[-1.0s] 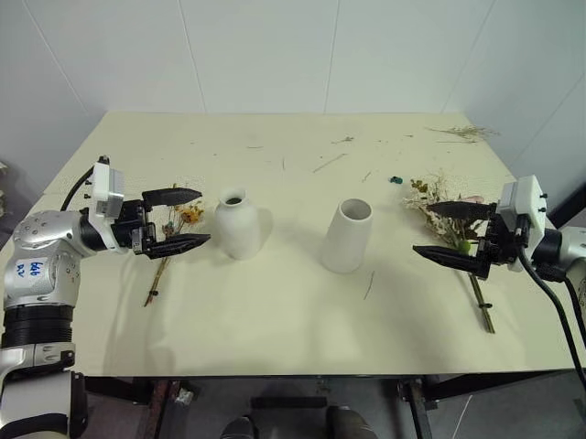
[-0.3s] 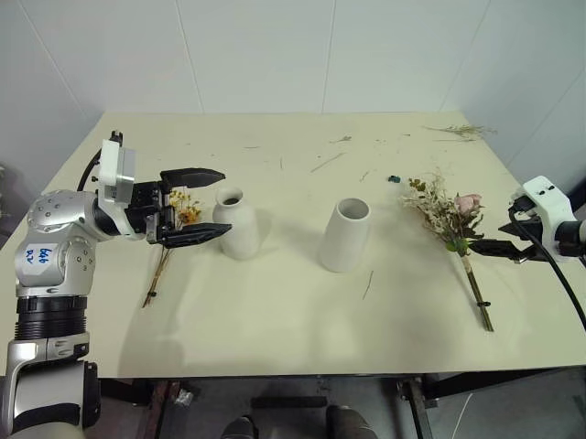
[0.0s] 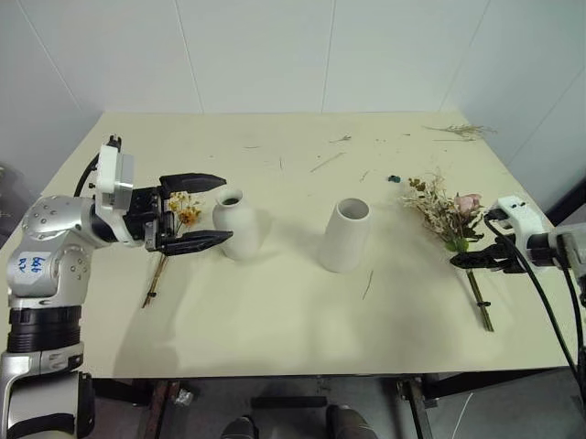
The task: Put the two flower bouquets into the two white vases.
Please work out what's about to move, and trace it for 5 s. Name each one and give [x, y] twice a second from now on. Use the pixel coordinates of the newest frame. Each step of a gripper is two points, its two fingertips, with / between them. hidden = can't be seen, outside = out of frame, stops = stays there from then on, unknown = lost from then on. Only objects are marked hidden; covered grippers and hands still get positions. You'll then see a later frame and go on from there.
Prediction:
pink rose bouquet: [451, 229] [454, 225] [458, 75] [423, 51] [392, 79] [359, 133] stops
yellow flower bouquet: [175, 232] [175, 232] [175, 232] [175, 232] [175, 232] [175, 232] [175, 232] [175, 232] [181, 230] [170, 184] [143, 70]
left gripper: [227, 181]/[233, 233] [222, 181]/[230, 235] [219, 169]/[231, 216] [226, 171]/[239, 214] [224, 170]/[240, 212] [201, 164]/[222, 204] [140, 195]/[170, 213] [159, 252]/[164, 253] [179, 264]/[182, 267] [169, 226]/[171, 229] [165, 136]/[167, 140]
right gripper: [457, 258]/[450, 262] [466, 261]/[462, 263] [442, 148]/[437, 152] [391, 112]/[385, 117] [374, 147]/[357, 151] [383, 157]/[347, 183] [436, 196]/[419, 237] [398, 189]/[393, 243] [383, 199]/[381, 260] [386, 202]/[383, 262] [396, 200]/[387, 254]

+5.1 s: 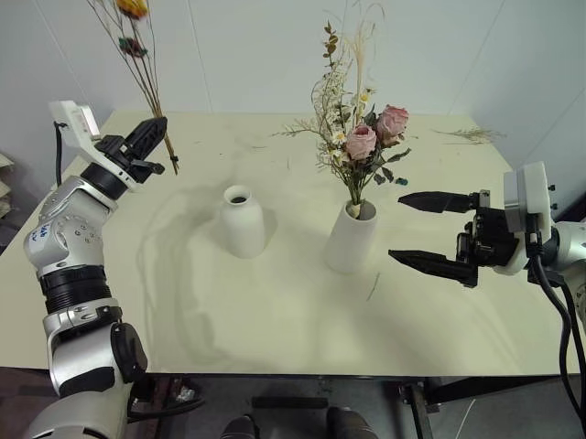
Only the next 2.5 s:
yellow flower bouquet: [137, 48] [198, 48] [205, 71] [209, 110] [211, 148] [213, 171]
left gripper: [164, 118]/[167, 122] [222, 124]/[225, 128] [230, 148]/[233, 152] [215, 168]/[222, 182] [193, 185]/[204, 214] [182, 204]/[192, 242]
right gripper: [397, 199]/[388, 252] [399, 190]/[385, 241] [400, 189]/[383, 238] [404, 193]/[385, 241] [407, 197]/[390, 245] [414, 203]/[399, 251]

